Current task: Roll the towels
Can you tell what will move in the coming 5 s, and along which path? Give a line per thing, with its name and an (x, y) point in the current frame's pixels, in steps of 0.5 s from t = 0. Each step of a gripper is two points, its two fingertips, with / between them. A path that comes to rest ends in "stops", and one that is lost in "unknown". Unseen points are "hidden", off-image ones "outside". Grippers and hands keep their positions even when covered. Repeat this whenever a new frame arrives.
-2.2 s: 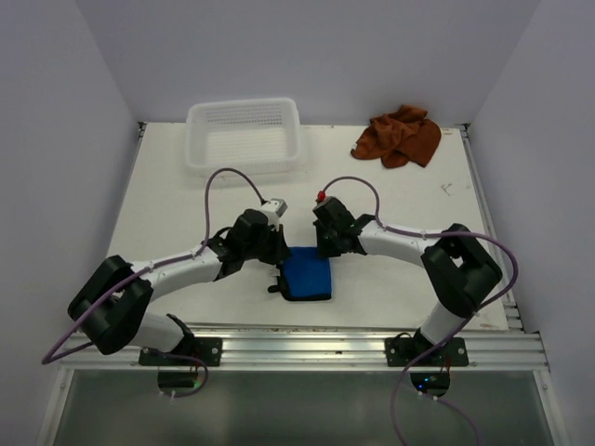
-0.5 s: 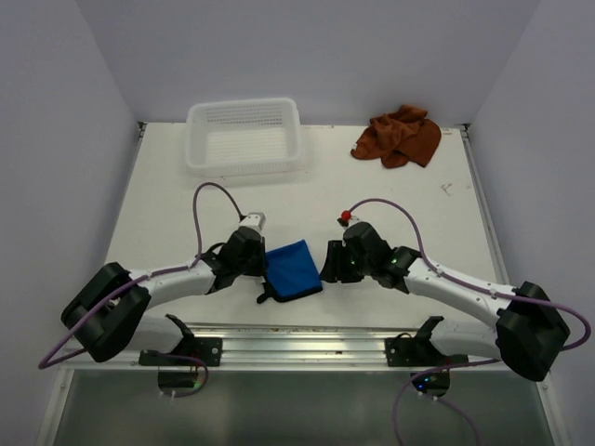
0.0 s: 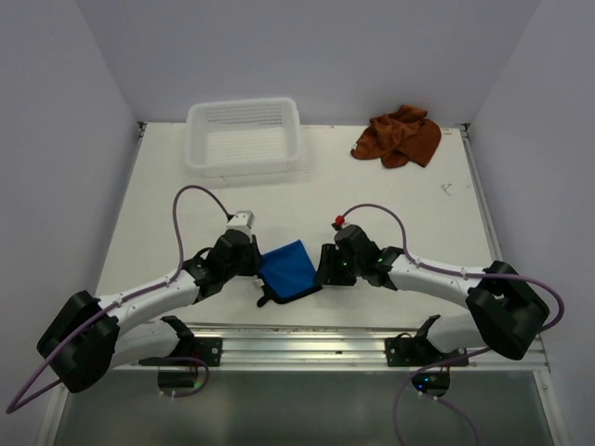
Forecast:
robot's left gripper: (260, 260)/(263, 260) (266, 243)/(274, 244) (283, 246)/(291, 246) (297, 241)/(306, 242) (295, 245)/(306, 246) (299, 243)/(308, 245) (300, 243)/(304, 244) (307, 244)/(308, 244) stops
robot's right gripper: (314, 281)/(326, 282) (314, 283)/(318, 283) (314, 283)/(314, 283) (311, 285)/(311, 285) (310, 286)/(310, 286) (309, 286)/(309, 286) (309, 285)/(309, 285) (317, 285)/(317, 285) stops

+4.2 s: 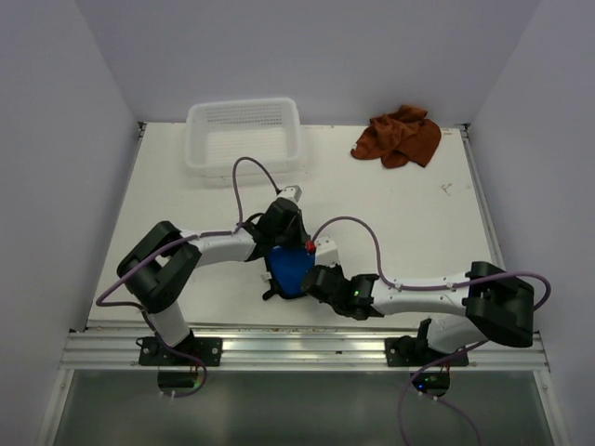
robot's left gripper: (308, 238)/(308, 238) (307, 239)/(307, 239) (304, 243)/(304, 243) (299, 246)/(299, 246) (299, 247)/(299, 247) (299, 247)/(299, 247) (299, 247)/(299, 247) (292, 241)/(292, 241) stops
robot's right gripper: (321, 282)/(321, 282) (322, 283)/(322, 283) (319, 288)/(319, 288) (314, 292)/(314, 292) (309, 294)/(309, 294) (307, 294)/(307, 294) (305, 297)/(306, 294) (302, 306)/(306, 300) (327, 266)/(333, 264) (314, 274)/(322, 275) (306, 272)/(315, 274)

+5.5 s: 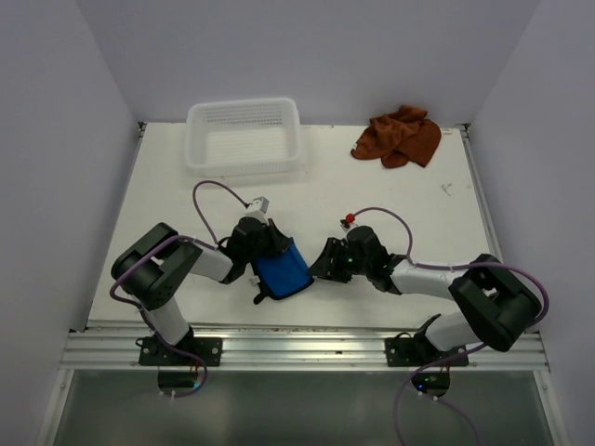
robot's left gripper: (290, 241)/(290, 241) (290, 241)/(290, 241) (290, 241)/(290, 241) (288, 242)/(288, 242) (287, 242)/(287, 242) (284, 244)/(286, 243) (282, 233)/(287, 232) (285, 237)/(292, 236) (295, 240)/(303, 239) (295, 253)/(303, 253) (293, 254)/(301, 254)
robot's right gripper: (307, 272)/(317, 275) (307, 270)/(315, 273) (305, 273)/(311, 276) (303, 279)/(308, 280) (303, 282)/(303, 282) (314, 279)/(314, 279) (317, 284)/(317, 284) (315, 287)/(315, 287) stops

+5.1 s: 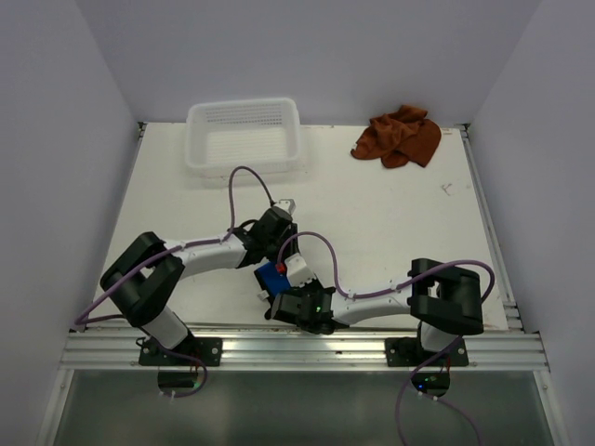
robot's left gripper: (291, 256)/(300, 256) (292, 256)/(299, 257) (297, 255)/(297, 255) (298, 250)/(298, 250) (296, 254)/(296, 254) (294, 256)/(294, 256) (290, 257)/(290, 257) (286, 256)/(286, 256) (282, 250)/(282, 250) stops
robot's right gripper: (314, 289)/(314, 289) (314, 289)/(314, 289) (315, 288)/(315, 288) (312, 285)/(312, 285) (301, 294)/(301, 294) (295, 298)/(295, 298) (292, 301)/(292, 300) (290, 307)/(291, 301) (294, 303)/(299, 294) (301, 279)/(309, 273) (294, 283)/(304, 280)

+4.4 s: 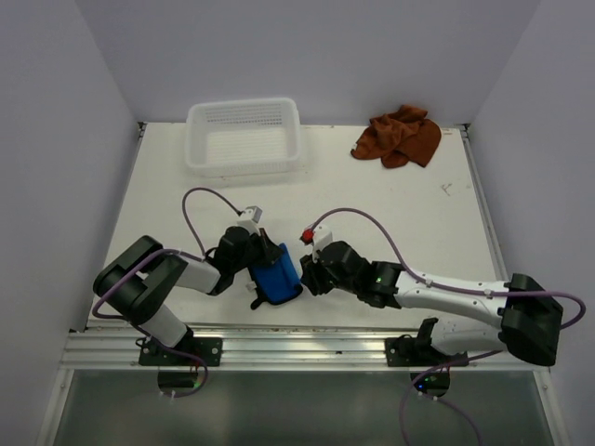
blue towel with black trim: (275, 275) (275, 275) (275, 275) (276, 275) (278, 276) (280, 277) (279, 279) (276, 281) (273, 285) (271, 290) (271, 293)
robot's left gripper: (282, 250)/(282, 250) (282, 250)/(282, 250) (282, 250)/(282, 250) (282, 250)/(282, 250) (277, 243)/(285, 243) (276, 238)/(284, 237) (271, 260)/(279, 259) (271, 258)/(277, 258) (272, 255)/(277, 255) (275, 243)/(279, 243) (284, 258)/(287, 258)
robot's right gripper: (301, 280)/(309, 274) (295, 282)/(305, 278) (292, 289)/(301, 286) (296, 288)/(296, 288) (300, 289)/(300, 289) (304, 291)/(304, 290) (300, 294)/(301, 294) (299, 297)/(300, 297) (295, 301)/(296, 300) stops

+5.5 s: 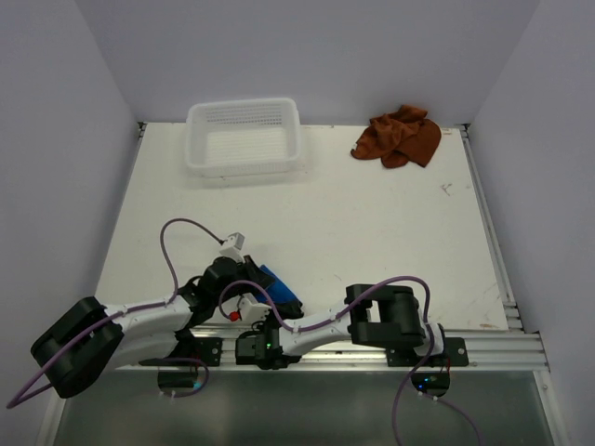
blue towel with black trim: (271, 295) (271, 295) (272, 295) (272, 296) (272, 296) (273, 294) (276, 287) (277, 285) (276, 290) (275, 297) (275, 301)
robot's left gripper: (272, 279)/(274, 279) (272, 279)/(273, 279) (272, 279)/(272, 278) (272, 279)/(272, 279) (271, 277)/(272, 277) (270, 274)/(271, 273) (277, 241)/(280, 240) (271, 235)/(273, 235) (273, 237)/(275, 237) (275, 261)/(276, 260) (275, 274)/(276, 274)
robot's right gripper: (294, 301)/(294, 301) (291, 306)/(294, 302) (290, 304)/(299, 297) (284, 292)/(292, 288) (285, 293)/(285, 293) (292, 292)/(292, 292) (296, 286)/(296, 286) (292, 286)/(292, 286) (288, 294)/(288, 294) (284, 300)/(284, 300) (283, 301)/(283, 301)

